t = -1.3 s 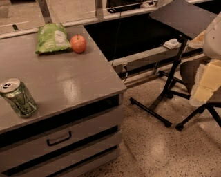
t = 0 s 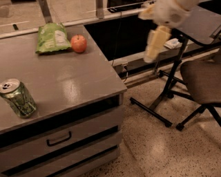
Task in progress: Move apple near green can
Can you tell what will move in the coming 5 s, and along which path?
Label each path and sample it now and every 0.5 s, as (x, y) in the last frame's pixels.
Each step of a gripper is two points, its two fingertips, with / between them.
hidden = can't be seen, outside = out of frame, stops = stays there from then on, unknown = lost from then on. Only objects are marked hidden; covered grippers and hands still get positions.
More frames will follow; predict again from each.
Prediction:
robot gripper: (148, 60)/(140, 16) (123, 51)/(120, 13) (103, 43)/(107, 12) (89, 39)/(100, 13) (79, 41)/(95, 16) (77, 45)/(92, 19) (74, 48)/(89, 23) (73, 52)/(87, 29) (73, 51)/(84, 34) (74, 49)/(81, 36) (70, 50)/(76, 36)

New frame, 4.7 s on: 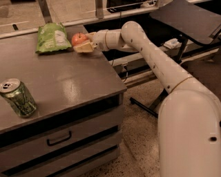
red apple: (80, 42) (72, 42) (59, 48) (57, 51) (57, 52) (52, 63) (47, 73) (43, 81) (42, 82) (42, 83) (45, 85)
robot gripper: (75, 49)/(82, 36) (67, 51)/(73, 36) (55, 57)/(61, 41) (54, 60)/(60, 44) (54, 61)/(59, 45) (50, 73)/(53, 54) (46, 84)/(47, 64) (43, 92)/(42, 71) (42, 93)/(41, 72) (44, 96)/(41, 70) (52, 102)/(43, 64)

